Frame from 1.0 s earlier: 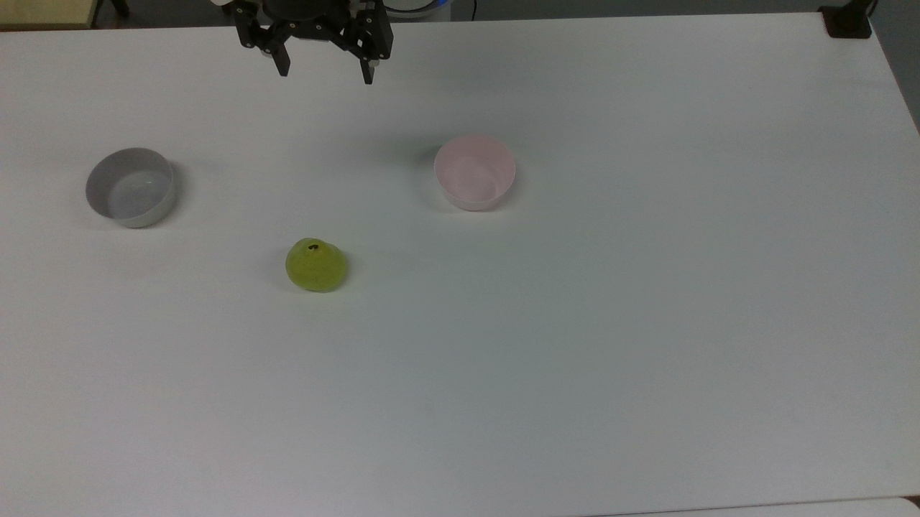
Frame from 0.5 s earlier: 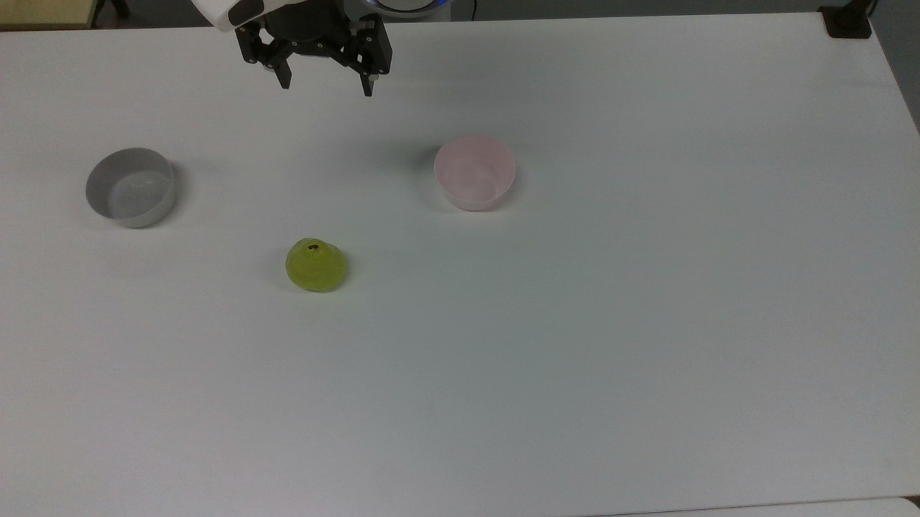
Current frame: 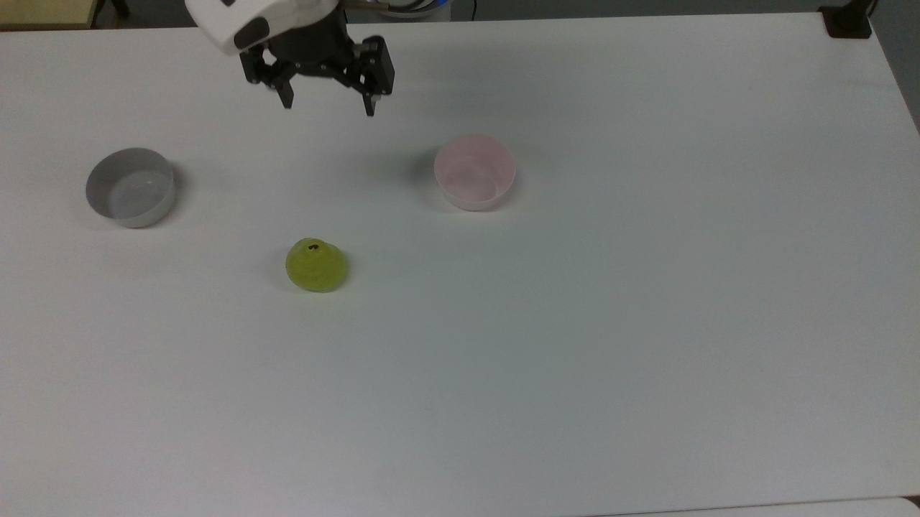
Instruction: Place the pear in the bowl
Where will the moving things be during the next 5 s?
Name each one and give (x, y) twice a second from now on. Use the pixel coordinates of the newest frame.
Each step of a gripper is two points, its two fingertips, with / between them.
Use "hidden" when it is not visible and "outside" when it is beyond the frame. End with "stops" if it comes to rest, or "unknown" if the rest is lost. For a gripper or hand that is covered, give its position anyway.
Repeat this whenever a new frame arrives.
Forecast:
green pear: (316, 266) (316, 266) (316, 266) (314, 265) (302, 254) (341, 195) (447, 151) (476, 142) (473, 161) stops
gripper: (293, 105)/(368, 112) (293, 215)/(363, 221) (291, 248)/(357, 251) (282, 261)/(344, 263) (277, 258)/(333, 260) (289, 187)/(351, 188) (430, 148)/(486, 138) (455, 142)/(506, 130) (454, 163)/(501, 152) (448, 164)/(506, 151) (443, 152)/(507, 141)

